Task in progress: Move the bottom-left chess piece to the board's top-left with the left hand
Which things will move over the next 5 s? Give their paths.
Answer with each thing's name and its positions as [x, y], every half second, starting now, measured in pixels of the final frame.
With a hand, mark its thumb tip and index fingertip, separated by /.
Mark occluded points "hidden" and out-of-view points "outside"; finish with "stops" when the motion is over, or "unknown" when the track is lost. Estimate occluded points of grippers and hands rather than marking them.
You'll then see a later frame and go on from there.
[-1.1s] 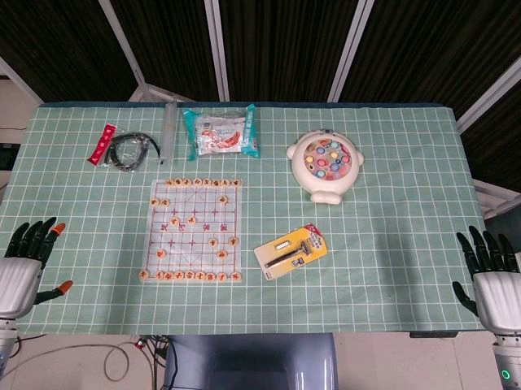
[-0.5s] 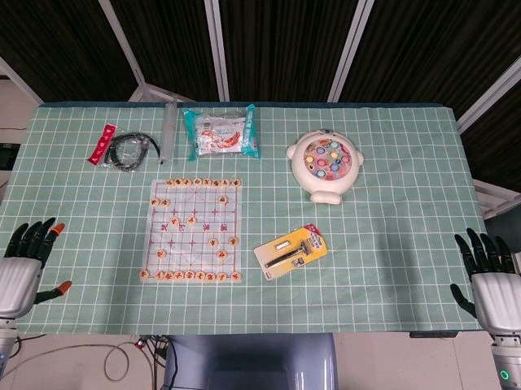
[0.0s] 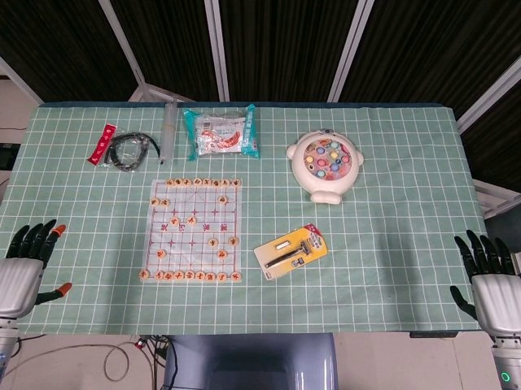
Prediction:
round wooden chess piece: [144, 275] [144, 275] [144, 275] [144, 275] [144, 275] [144, 275] [144, 275] [144, 274] [143, 271] [142, 259] [138, 233]
left robot hand: [70, 284]/[64, 226] [76, 284]/[73, 234] [89, 282]/[91, 248] [116, 279]/[119, 260] [129, 281]/[133, 263] [136, 280]/[140, 264] [141, 281]/[144, 266] [142, 281]/[145, 267] [142, 278]/[145, 265] [141, 266]/[144, 253] [137, 240]/[139, 227]

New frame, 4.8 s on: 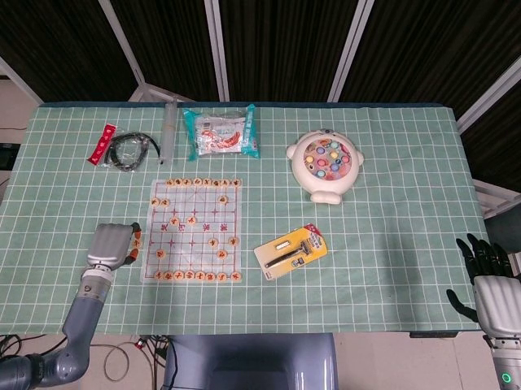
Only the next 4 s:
round wooden chess piece: [137, 243] [139, 218] [144, 200] [151, 199] stops
left robot hand: [135, 250]/[138, 237] [139, 225]/[141, 212] [143, 206]/[146, 194] [150, 205]/[152, 193] [152, 206]/[155, 194] [153, 208]/[156, 192] [154, 210]/[157, 188] [149, 207]/[150, 174] [110, 248]/[105, 195]

